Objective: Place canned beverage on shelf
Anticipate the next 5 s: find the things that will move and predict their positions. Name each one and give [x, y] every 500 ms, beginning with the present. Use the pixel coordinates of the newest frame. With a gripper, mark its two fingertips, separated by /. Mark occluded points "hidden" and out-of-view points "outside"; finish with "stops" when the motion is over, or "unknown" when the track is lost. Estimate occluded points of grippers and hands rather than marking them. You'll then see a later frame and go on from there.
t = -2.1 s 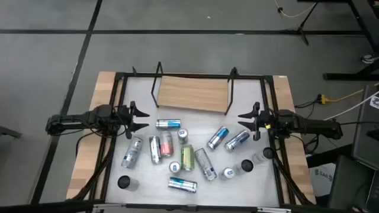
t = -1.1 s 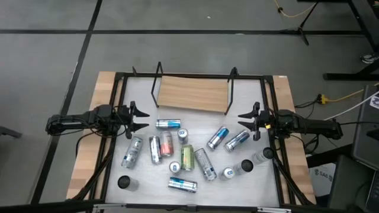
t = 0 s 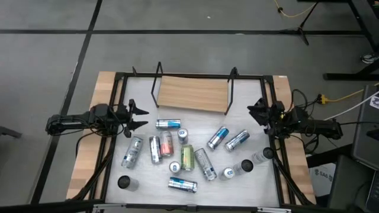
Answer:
robot's left gripper: [149, 114]/[148, 122] [147, 109]/[146, 117] stops
robot's right gripper: [248, 111]/[247, 107] [255, 105]/[253, 102] [256, 106]/[251, 99] [256, 99]/[251, 91] [210, 107]/[211, 93] [183, 127]/[182, 113] [179, 138]/[177, 125] [180, 138]/[178, 125] [182, 138]/[181, 125] [182, 140]/[181, 128] [182, 140]/[181, 130]

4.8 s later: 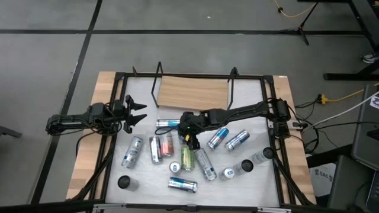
slim blue and silver can: [183, 136] [182, 135] [172, 116] [172, 77] [179, 74] [185, 75] stops
robot's right gripper: [183, 141]/[181, 129] [180, 138]/[179, 130] [170, 119]/[169, 110] [172, 78]/[173, 69] [177, 71]/[179, 63] [185, 75]/[187, 68] [185, 77]/[188, 70] [185, 77]/[187, 70] [183, 78]/[187, 67] [185, 73]/[188, 61] [201, 84]/[203, 69]

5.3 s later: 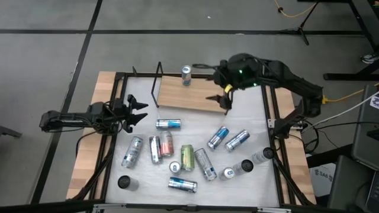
robot's left gripper: [149, 106]/[148, 114] [165, 117]/[164, 126] [179, 125]/[177, 134] [182, 144]/[185, 153] [173, 163]/[179, 170] [173, 159]/[180, 166] [173, 161]/[180, 168] [173, 161]/[180, 168] [172, 160]/[181, 171] [173, 158]/[183, 169] [173, 162]/[182, 173]
robot's right gripper: [206, 98]/[207, 81] [203, 115]/[201, 97] [204, 116]/[202, 98] [215, 120]/[213, 103] stops

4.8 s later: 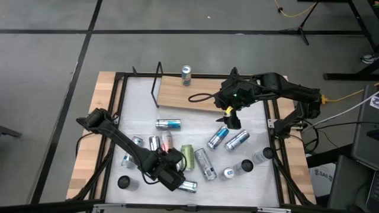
slim blue and silver can: [177, 167] [181, 168] [179, 168] [177, 167] [181, 163] [189, 150] [182, 131] [182, 101] [176, 77] [173, 75] [170, 73]
green can: [188, 157] [189, 157] [189, 157] [188, 157] [190, 157] [194, 157] [191, 157] [189, 158] [184, 158] [181, 159] [178, 159]
robot's left gripper: [172, 161]/[182, 172] [175, 163]/[184, 174] [174, 164]/[184, 173] [172, 165]/[181, 171] [175, 162]/[181, 169] [180, 147]/[185, 155] [182, 123]/[186, 132] [182, 95]/[183, 104] [172, 70]/[172, 78] [170, 65]/[170, 73] [169, 66]/[170, 73]
robot's right gripper: [217, 121]/[215, 104] [217, 121]/[215, 104] [217, 121]/[215, 104] [217, 121]/[215, 104] [217, 121]/[215, 104] [217, 121]/[215, 104] [218, 120]/[216, 103] [217, 112]/[217, 96] [214, 101]/[215, 85] [205, 97]/[206, 82] [201, 100]/[203, 85]

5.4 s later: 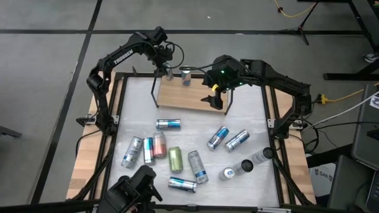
slim blue and silver can: [168, 72] [172, 73] [175, 74] stops
tall silver can: [132, 152] [130, 152] [128, 151] [126, 150] [122, 149] stops
robot's left gripper: [167, 67]/[167, 73] [171, 67]/[171, 74] [175, 72]/[175, 78] [177, 71]/[176, 78] [177, 70]/[176, 78] [178, 70]/[178, 78] [179, 70]/[178, 79] [179, 69]/[179, 78] [180, 68]/[179, 78] [180, 67]/[180, 77] [180, 63]/[180, 73]

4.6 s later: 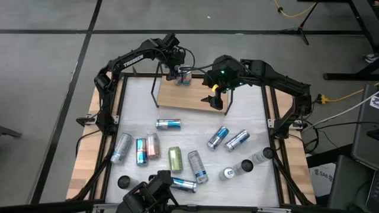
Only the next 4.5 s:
robot's left gripper: [181, 67]/[181, 77] [179, 61]/[180, 71] [171, 62]/[171, 72] [158, 76]/[159, 86] [142, 92]/[146, 100] [144, 103]/[147, 110] [152, 105]/[155, 113] [162, 106]/[163, 116] [168, 109]/[169, 119] [168, 115]/[168, 124]
robot's right gripper: [201, 100]/[203, 85] [201, 100]/[203, 85] [199, 100]/[201, 84] [194, 104]/[195, 89] [181, 104]/[183, 90] [178, 116]/[178, 102] [177, 123]/[177, 109] [179, 122]/[180, 107] [200, 115]/[201, 99] [203, 120]/[203, 105]

